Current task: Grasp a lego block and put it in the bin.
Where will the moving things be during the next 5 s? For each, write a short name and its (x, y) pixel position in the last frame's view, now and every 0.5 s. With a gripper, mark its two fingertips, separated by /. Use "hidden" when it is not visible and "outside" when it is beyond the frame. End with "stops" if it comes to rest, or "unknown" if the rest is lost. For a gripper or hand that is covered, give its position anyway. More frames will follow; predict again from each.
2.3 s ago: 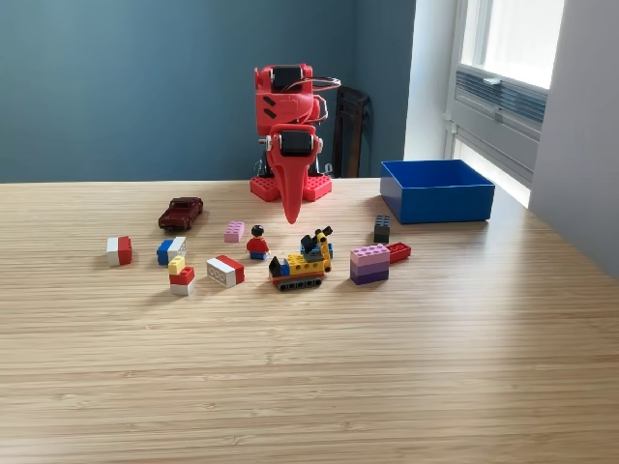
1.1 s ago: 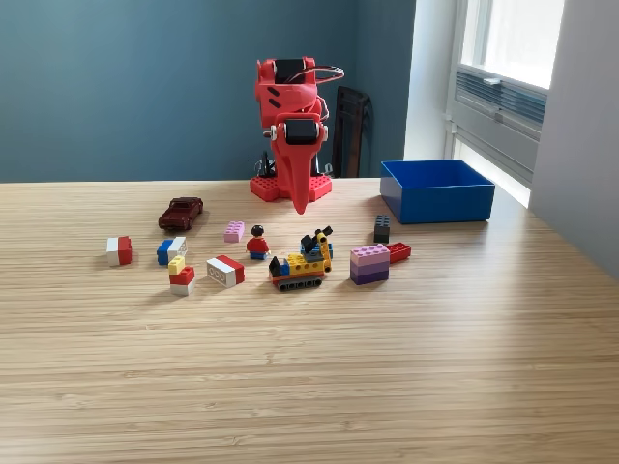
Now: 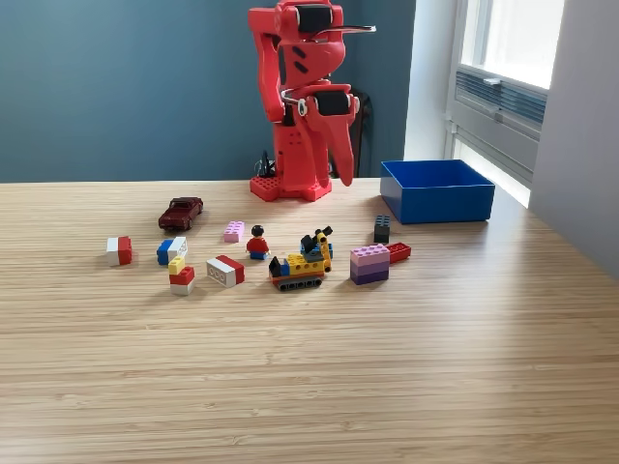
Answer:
red lego brick: (397, 252) (397, 252) (397, 252) (401, 256) (401, 257) (390, 230) (407, 167) (442, 135) hidden hidden hidden
gripper: (326, 190)/(340, 192) (351, 212)/(372, 223) (362, 242)/(386, 259) (388, 260)/(414, 277) (392, 267)/(398, 272) (377, 242)/(381, 247) (407, 172)/(413, 173) (440, 140)/(447, 140) (432, 144)/(446, 144) (429, 148)/(449, 149) (407, 163)/(407, 163)

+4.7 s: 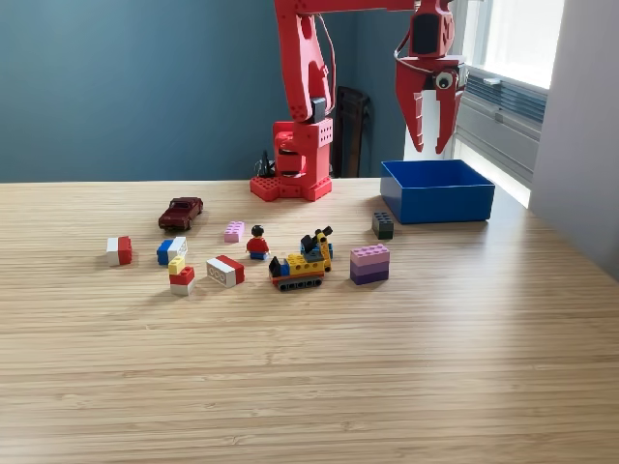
gripper: (423, 153)/(432, 154) (393, 167)/(393, 167) (369, 177)/(369, 177) (354, 200)/(354, 200) (348, 211)/(348, 211) (334, 217)/(334, 217) (306, 223)/(306, 223) (283, 221)/(283, 221) (239, 217)/(239, 217) (188, 211)/(188, 211) (175, 210)/(161, 210)

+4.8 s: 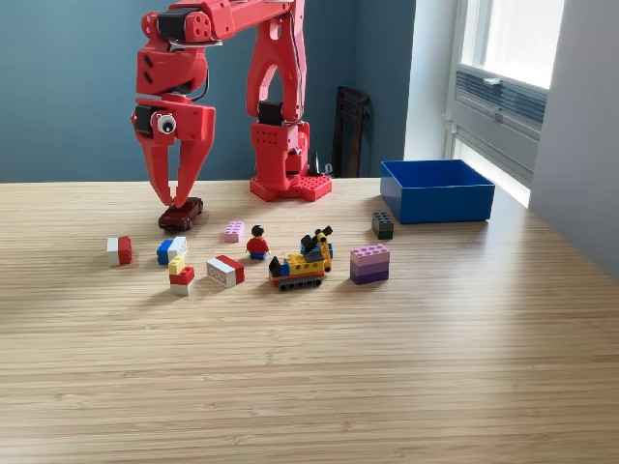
blue and white lego block: (172, 250) (172, 250) (172, 250) (172, 250) (172, 250) (174, 250) (178, 250) (181, 240) (203, 222) (305, 197) (407, 172)
gripper: (175, 208)/(173, 208) (180, 212)/(147, 212) (190, 238)/(152, 244) (191, 240)/(157, 246) (185, 243)/(151, 247) (184, 249)/(148, 253) (188, 257)/(171, 260) (188, 257)/(175, 260) (202, 220)/(190, 223) (344, 201)/(345, 205) (406, 178)/(415, 182)

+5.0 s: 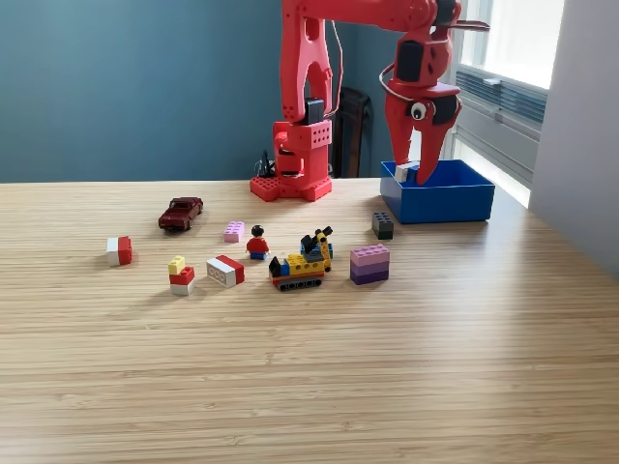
blue and white lego block: (407, 172) (420, 181) hidden hidden hidden hidden hidden hidden hidden hidden hidden
gripper: (406, 178)/(415, 182) (414, 161)/(425, 164) (414, 163)/(441, 171) (381, 177)/(381, 177) (340, 192)/(340, 192) (342, 204)/(342, 204) (343, 213)/(343, 213) (340, 216)/(340, 216) (310, 228)/(314, 235) (264, 231)/(258, 241) (243, 249)/(227, 258)

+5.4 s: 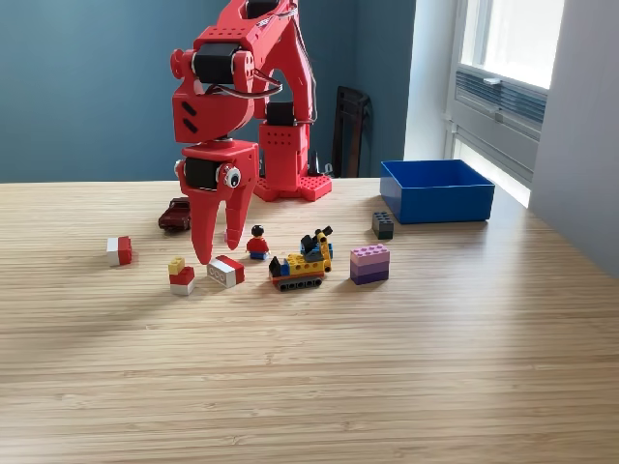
long red and white lego block: (225, 271) (225, 271) (225, 271) (227, 268) (274, 240) (369, 189) (428, 174) (438, 159) hidden hidden hidden
gripper: (232, 255)/(211, 264) (232, 265)/(210, 276) (230, 274)/(217, 280) (231, 271)/(221, 277) (251, 249)/(244, 255) (366, 192)/(370, 196) (421, 175)/(431, 179) (425, 162)/(436, 164) (423, 163)/(446, 168) (414, 173)/(414, 173) (345, 186)/(345, 186)

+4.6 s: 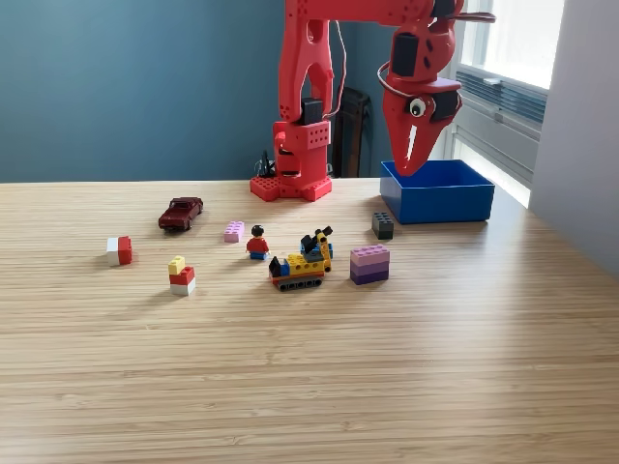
gripper: (406, 176)/(406, 176) (342, 186)/(342, 186) (343, 195)/(343, 195) (347, 208)/(347, 208) (367, 209)/(367, 209) (367, 209)/(367, 209) (366, 210)/(366, 210) (364, 210)/(364, 210) (361, 216)/(361, 216) (327, 220)/(327, 220) (303, 214)/(303, 214)

